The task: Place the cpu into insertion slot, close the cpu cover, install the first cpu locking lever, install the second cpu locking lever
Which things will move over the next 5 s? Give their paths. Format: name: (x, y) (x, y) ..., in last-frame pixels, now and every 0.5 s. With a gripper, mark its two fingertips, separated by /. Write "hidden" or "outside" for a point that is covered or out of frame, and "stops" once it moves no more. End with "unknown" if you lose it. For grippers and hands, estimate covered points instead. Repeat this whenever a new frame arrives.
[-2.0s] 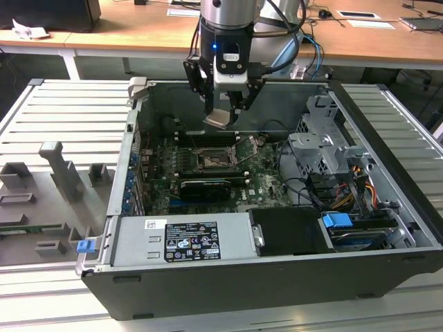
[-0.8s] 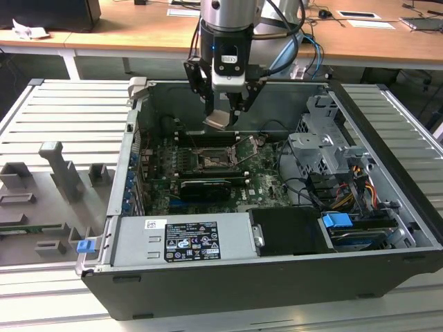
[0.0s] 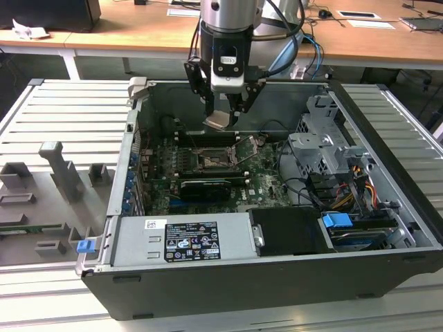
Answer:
gripper: (231, 127)/(211, 119) (231, 128)/(211, 120) (231, 129)/(211, 120) (231, 129)/(211, 120) (230, 131)/(211, 122) (230, 132)/(211, 122) (230, 133)/(212, 123) (230, 133)/(212, 123) (230, 134)/(212, 124) stops

